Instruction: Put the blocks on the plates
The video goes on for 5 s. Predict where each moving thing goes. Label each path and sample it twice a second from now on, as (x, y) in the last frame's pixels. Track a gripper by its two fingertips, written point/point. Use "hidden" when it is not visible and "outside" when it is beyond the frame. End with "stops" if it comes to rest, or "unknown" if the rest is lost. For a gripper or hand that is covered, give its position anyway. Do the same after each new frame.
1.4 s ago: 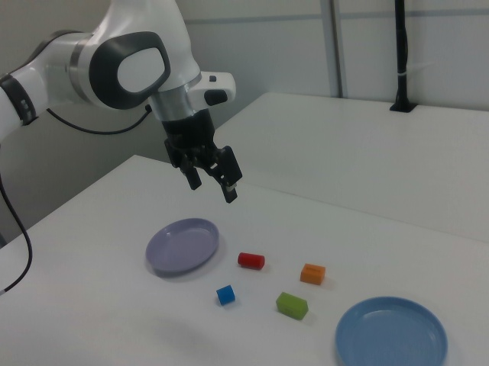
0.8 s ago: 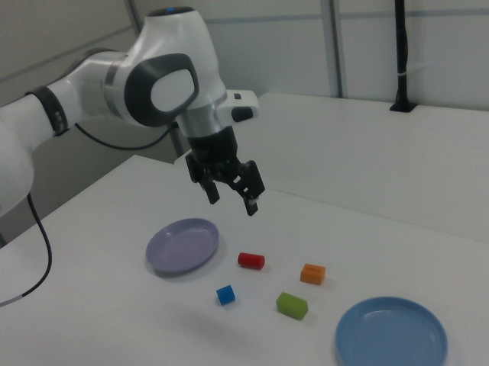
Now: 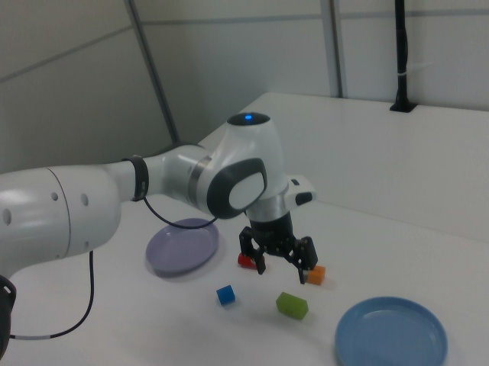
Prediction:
green block: (292, 306) (291, 305) (291, 305) (311, 312) (360, 329) (385, 341) (382, 345) stops
gripper: (303, 280)/(264, 272) (309, 305)/(273, 295) (307, 309)/(278, 301) (317, 292)/(292, 285) (390, 319)/(360, 306) (405, 345)/(375, 330) (402, 351)/(368, 335) (397, 335)/(356, 318) (357, 285)/(320, 272) (322, 274)/(288, 264) (324, 284)/(296, 276)

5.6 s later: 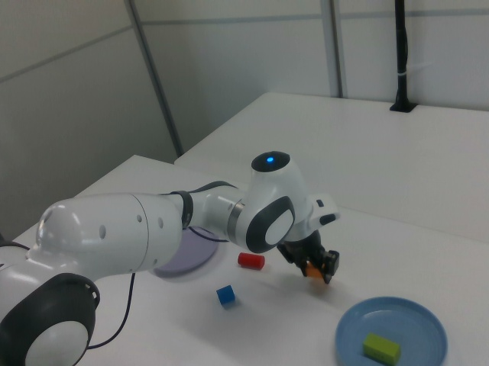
orange block: (317, 270) (348, 288) (378, 306) (402, 320) stops
red cylinder block: (251, 261) (251, 261) (251, 261) (251, 261) (251, 261) (251, 261) (251, 261) (251, 261) (234, 253) (213, 243) (192, 232)
gripper: (327, 282)/(308, 276) (385, 285)/(364, 275) (405, 333)/(382, 320) (409, 330)/(370, 309) (326, 260)/(291, 248) (274, 257)/(242, 249) (270, 272)/(238, 267) (265, 269)/(233, 265) (267, 270)/(242, 267) (260, 247)/(238, 245) (206, 232)/(185, 232)

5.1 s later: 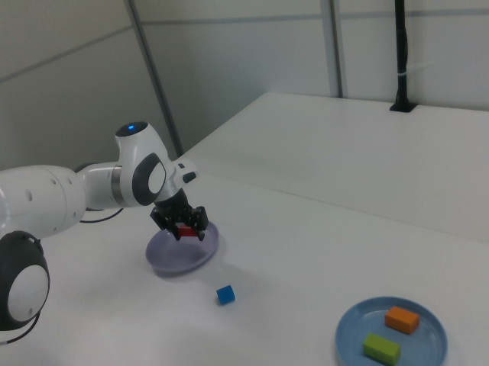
red cylinder block: (188, 230) (190, 241) (191, 247) stops
blue cube: (225, 295) (225, 295) (225, 295) (225, 296) (225, 296) (226, 294) (206, 278) (176, 256) (174, 257) (177, 260) (177, 260)
gripper: (202, 238)/(181, 237) (200, 245)/(176, 245) (209, 241)/(183, 238) (234, 279)/(213, 268) (231, 301)/(220, 281) (229, 302)/(224, 292) (232, 274)/(225, 267) (181, 254)/(173, 249) (185, 262)/(174, 256) (190, 240)/(170, 229) (207, 228)/(186, 217)

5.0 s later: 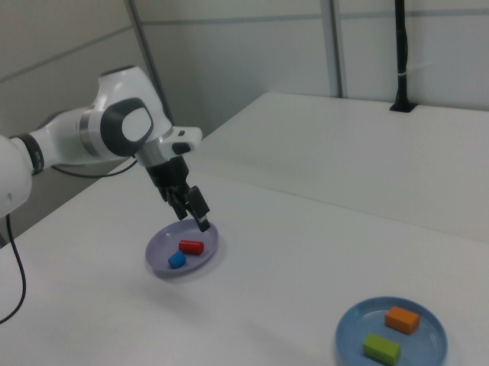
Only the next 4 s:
gripper: (206, 229)/(185, 218) (228, 225)/(198, 211) (232, 227)/(201, 213) (235, 227)/(203, 214) (241, 224)/(205, 212) stops

